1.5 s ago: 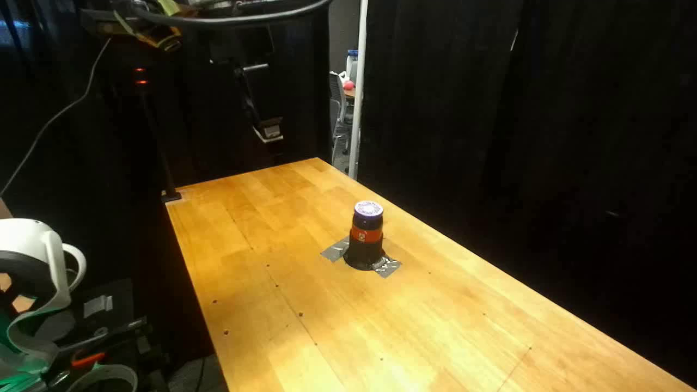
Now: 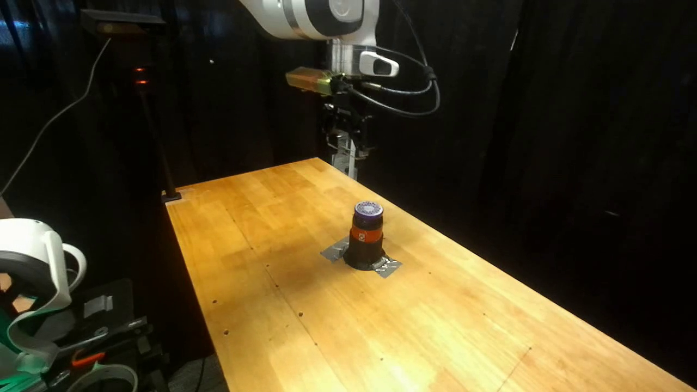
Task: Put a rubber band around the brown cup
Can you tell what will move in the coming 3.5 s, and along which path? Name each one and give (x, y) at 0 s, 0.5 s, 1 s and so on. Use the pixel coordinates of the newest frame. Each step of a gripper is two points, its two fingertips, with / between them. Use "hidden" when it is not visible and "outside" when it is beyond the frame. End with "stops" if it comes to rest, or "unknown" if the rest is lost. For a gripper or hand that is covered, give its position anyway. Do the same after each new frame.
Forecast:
thin rubber band: (345, 149) (375, 185) (384, 205) (380, 212) (370, 219) (359, 226) stops
gripper: (360, 167)/(335, 154) (389, 200)/(364, 187) (397, 220)/(373, 206) (391, 227)/(367, 211) (380, 231)/(355, 213) (368, 240)/(345, 220) (360, 247)/(344, 232) (347, 244)/(344, 241)

